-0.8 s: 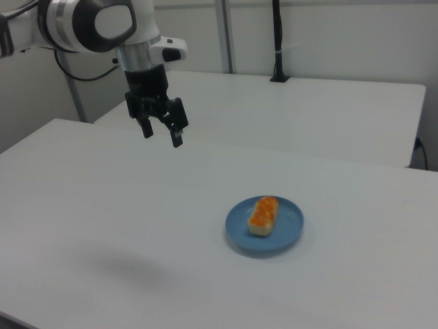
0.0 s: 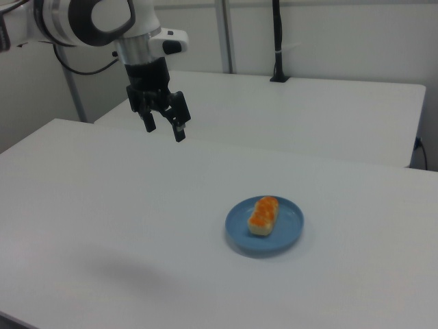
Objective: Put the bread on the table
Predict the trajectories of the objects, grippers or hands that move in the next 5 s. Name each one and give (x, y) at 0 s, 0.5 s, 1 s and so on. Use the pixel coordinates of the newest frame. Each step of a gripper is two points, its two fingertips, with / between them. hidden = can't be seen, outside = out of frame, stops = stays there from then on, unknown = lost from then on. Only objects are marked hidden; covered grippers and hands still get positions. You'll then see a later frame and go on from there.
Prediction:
orange-topped bread roll: (264, 216) (264, 216) (264, 216) (264, 216) (264, 216) (264, 216) (264, 216) (265, 215) (266, 213) (258, 211) (223, 206)
gripper: (180, 139)/(153, 131) (182, 138)/(155, 130) (181, 139)/(154, 131) (175, 139)/(147, 132) (179, 143)/(149, 137) (244, 169)/(213, 164) (279, 207)/(249, 203) (287, 225)/(258, 221) (281, 228)/(264, 226) (277, 214)/(268, 213) (221, 181)/(213, 180)

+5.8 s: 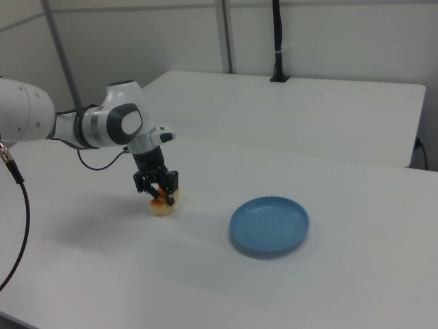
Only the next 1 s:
gripper: (171, 205)/(159, 205) (180, 178)/(155, 175) (170, 151)/(144, 145)

